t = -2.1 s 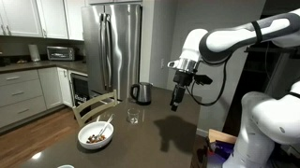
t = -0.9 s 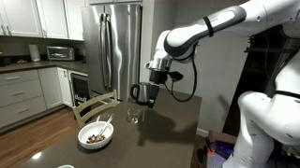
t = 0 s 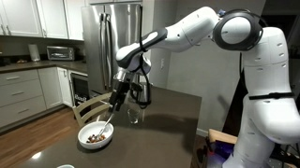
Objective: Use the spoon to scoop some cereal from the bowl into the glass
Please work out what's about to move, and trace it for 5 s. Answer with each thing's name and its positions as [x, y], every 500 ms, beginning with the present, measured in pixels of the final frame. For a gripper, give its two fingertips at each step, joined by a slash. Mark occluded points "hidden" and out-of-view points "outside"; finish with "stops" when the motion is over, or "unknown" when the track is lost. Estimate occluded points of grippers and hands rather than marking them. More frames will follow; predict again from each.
gripper: [117, 111]/[111, 112] [112, 112]/[105, 113] [112, 112]/[105, 112] [116, 109]/[109, 110] [114, 117]/[106, 116] [114, 117]/[106, 114] [113, 118]/[105, 114] [113, 119]/[105, 115] [113, 120]/[105, 116] [110, 120]/[106, 118] [108, 119]/[107, 118]

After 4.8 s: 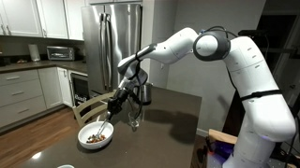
metal spoon: [102, 128] [101, 127] [101, 125] [101, 125] [101, 123] [100, 120] [99, 118] [101, 119] [101, 122] [98, 126] [94, 131]
white bowl: [96, 135] [94, 136] [94, 136] [94, 136] [94, 136] [94, 136] [94, 136] [94, 136] [94, 135] [94, 135] [90, 139]
small portion of brown cereal: [96, 139] [95, 140] [95, 140] [95, 140] [95, 139] [96, 139] [96, 139] [96, 139] [96, 139] [93, 140] [88, 144]
gripper: [109, 120]/[107, 119] [107, 117]/[107, 117] [107, 114]/[106, 113] [106, 114]/[105, 114] [106, 112]/[105, 112] [105, 108]/[104, 108] [103, 104]/[103, 104] [104, 106]/[103, 106] [104, 109]/[104, 109] [102, 113]/[102, 113] [99, 119]/[99, 119]

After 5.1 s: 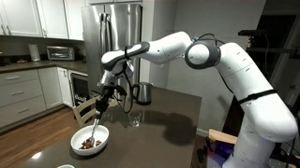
metal spoon: [94, 132] [92, 129] [91, 124] [91, 119] [95, 110] [104, 101] [117, 98] [127, 98] [132, 98] [135, 98] [136, 99]
small portion of brown cereal: [87, 145] [85, 143] [83, 136] [83, 129] [86, 120] [94, 111] [109, 108] [119, 108] [125, 107] [128, 107] [129, 107]
gripper: [99, 119]/[98, 119] [99, 117]/[99, 117] [100, 112]/[99, 112] [101, 108]/[100, 108] [104, 99]/[104, 99] [112, 90]/[112, 90] [125, 89]/[125, 89] [136, 89]/[136, 89] [141, 90]/[141, 90] [142, 90]/[142, 89] [144, 90]/[143, 90]

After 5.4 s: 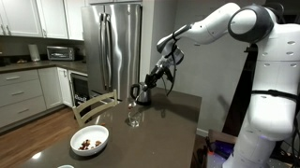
metal spoon: [137, 99] [139, 101] [141, 103] [141, 104] [141, 105] [137, 104] [130, 103] [122, 101] [107, 112] [98, 126] [98, 134]
small portion of brown cereal: [130, 107] [132, 110] [135, 112] [135, 117] [135, 122] [134, 124] stops
gripper: [144, 92]/[144, 91] [146, 94]/[146, 94] [148, 95]/[147, 95] [146, 95]/[146, 95] [146, 97]/[145, 96] [145, 95]/[145, 95] [143, 91]/[142, 91] [131, 88]/[131, 88] [117, 98]/[116, 98] [108, 114]/[107, 114] [107, 121]/[107, 121]

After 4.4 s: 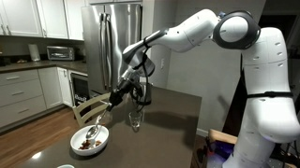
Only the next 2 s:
metal spoon: [98, 124] [98, 134] [98, 135] stops
gripper: [108, 111]/[108, 111] [107, 121]/[107, 121] [109, 122]/[107, 122] [114, 122]/[110, 121] [119, 111]/[117, 111]

